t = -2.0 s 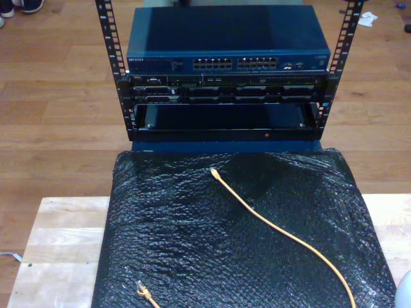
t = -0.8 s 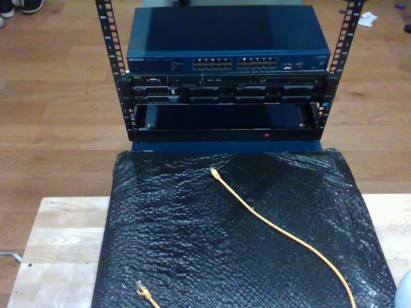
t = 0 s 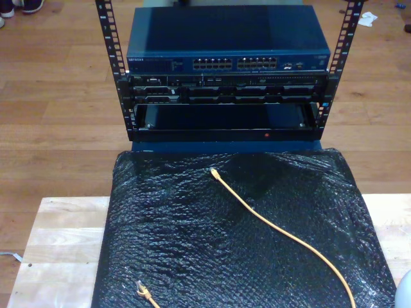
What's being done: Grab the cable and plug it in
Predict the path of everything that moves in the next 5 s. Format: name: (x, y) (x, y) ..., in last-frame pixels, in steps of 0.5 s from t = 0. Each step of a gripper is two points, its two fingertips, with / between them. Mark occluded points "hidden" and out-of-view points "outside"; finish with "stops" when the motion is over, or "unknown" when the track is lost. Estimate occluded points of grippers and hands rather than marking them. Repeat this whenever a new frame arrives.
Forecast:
robot's left gripper: outside outside outside outside outside (25, 284)/outside (49, 260)/(33, 307) (71, 240)/(59, 283) (74, 225)/(65, 263) (73, 220)/(66, 258) (71, 218)/(67, 255)
robot's right gripper: outside outside outside outside outside outside outside outside (336, 174)/(349, 142) (289, 158)/(306, 130) (257, 162)/(278, 137)

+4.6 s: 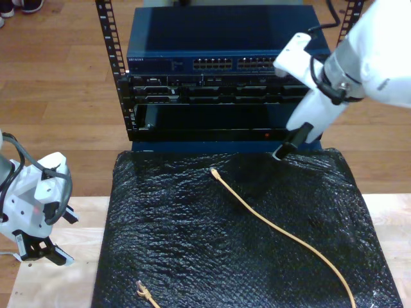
yellow ethernet cable: (297, 239) (297, 239) (297, 239) (297, 239) (297, 239) (297, 239) (297, 239) (297, 239) (297, 239) (299, 229) (304, 219)
robot's right gripper: (284, 156)/(301, 128) (254, 165)/(275, 140) (218, 177)/(242, 154) (211, 183)/(235, 163) (211, 188)/(236, 170) (213, 185)/(232, 172) (219, 184)/(232, 173) (220, 180)/(230, 172) (221, 180)/(228, 175) (223, 177)/(226, 174) (215, 165)/(217, 161)

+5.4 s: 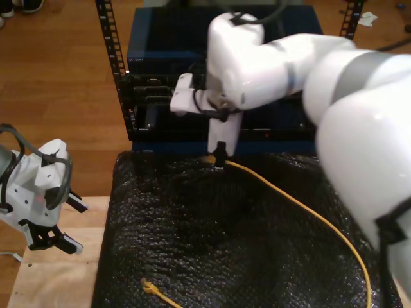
yellow ethernet cable: (316, 214) (331, 220) (336, 225) (336, 227) (335, 226) (332, 227) (330, 230) (328, 232) stops
robot's left gripper: (81, 210)/(76, 247) (103, 201)/(98, 238) (155, 181)/(151, 218) (195, 171)/(191, 207) (211, 152)/(209, 188) (220, 140)/(217, 177) (221, 143)/(219, 175) (224, 148)/(221, 173) (226, 150)/(224, 169) (230, 147)/(228, 163) (230, 149)/(229, 163)
robot's right gripper: (224, 164)/(225, 160) (252, 161)/(252, 157) (259, 168)/(259, 163) (254, 163)/(254, 158) (256, 161)/(256, 156) (251, 162)/(251, 157) (249, 167)/(249, 161) (247, 170)/(247, 165) (246, 170)/(246, 165) (244, 169)/(244, 164) (246, 166)/(246, 161)

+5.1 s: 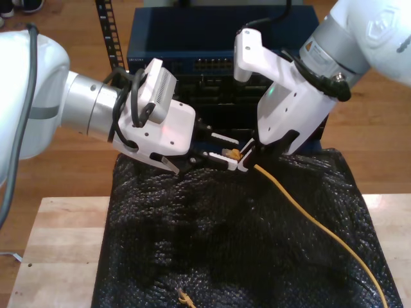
yellow ethernet cable: (326, 230) (326, 229) (323, 228) (319, 226) (316, 228) (312, 228) (304, 224) (299, 225) (296, 226) (300, 219) (306, 210)
robot's left gripper: (230, 149)/(229, 164) (230, 152)/(229, 163) (231, 154)/(230, 160) (230, 155)/(230, 159) (226, 158)/(225, 162) (214, 156)/(213, 159) (200, 157)/(198, 160) (195, 156)/(193, 157) (193, 163)/(190, 163) (185, 144)/(181, 145) (178, 136)/(174, 136)
robot's right gripper: (247, 165)/(247, 160) (248, 163)/(248, 158) (248, 163)/(248, 158) (251, 162)/(250, 144) (288, 136)/(288, 95) (289, 125)/(288, 82) (284, 125)/(281, 78) (267, 122)/(260, 67) (251, 118)/(247, 59) (231, 134)/(221, 71) (199, 149)/(189, 86)

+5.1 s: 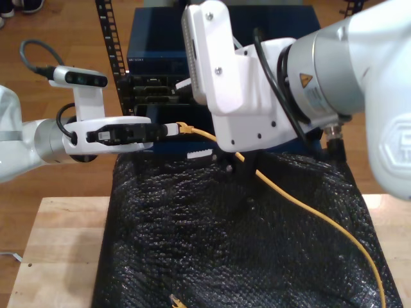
yellow ethernet cable: (307, 208) (310, 201) (306, 203) (304, 206) (303, 205) (302, 206) (312, 192) (313, 191) (320, 186) (320, 187) (322, 184)
robot's left gripper: (177, 135)/(173, 135) (171, 127)/(167, 127) (168, 127)/(163, 127) (166, 127)/(160, 126) (162, 123)/(156, 123) (162, 124)/(156, 123) (162, 124)/(156, 124) (162, 124)/(156, 124) (162, 124)/(156, 124) (171, 125)/(139, 123) (176, 126)/(132, 123)
robot's right gripper: (196, 152)/(185, 89) (199, 143)/(192, 83) (190, 138)/(184, 84) (184, 136)/(179, 96) (178, 138)/(174, 104) (177, 134)/(174, 107) (176, 124)/(174, 108) (176, 123)/(174, 110) (175, 120)/(174, 112) (175, 120)/(174, 112) (176, 115)/(176, 107)

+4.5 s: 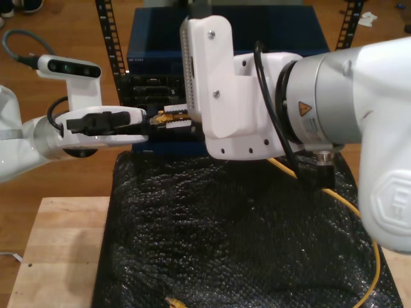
yellow ethernet cable: (320, 187) (322, 184) (332, 179) (343, 174) (363, 178) (376, 186) (379, 190) (379, 192) (378, 193) (378, 194) (378, 196)
robot's left gripper: (171, 125)/(139, 123) (176, 126)/(132, 123) (180, 125)/(141, 121) (184, 117)/(155, 116) (182, 134)/(167, 135) (166, 138)/(157, 145) (131, 155)/(128, 171) (50, 180)/(40, 208) outside outside outside
robot's right gripper: (175, 120)/(174, 112) (176, 115)/(176, 107) (216, 81)/(216, 73) (240, 69)/(242, 63) (278, 84)/(280, 78) (312, 102)/(314, 98) (314, 109)/(316, 104) (315, 114)/(317, 109) (315, 115)/(317, 110) (314, 119)/(316, 114) (315, 121)/(317, 116)

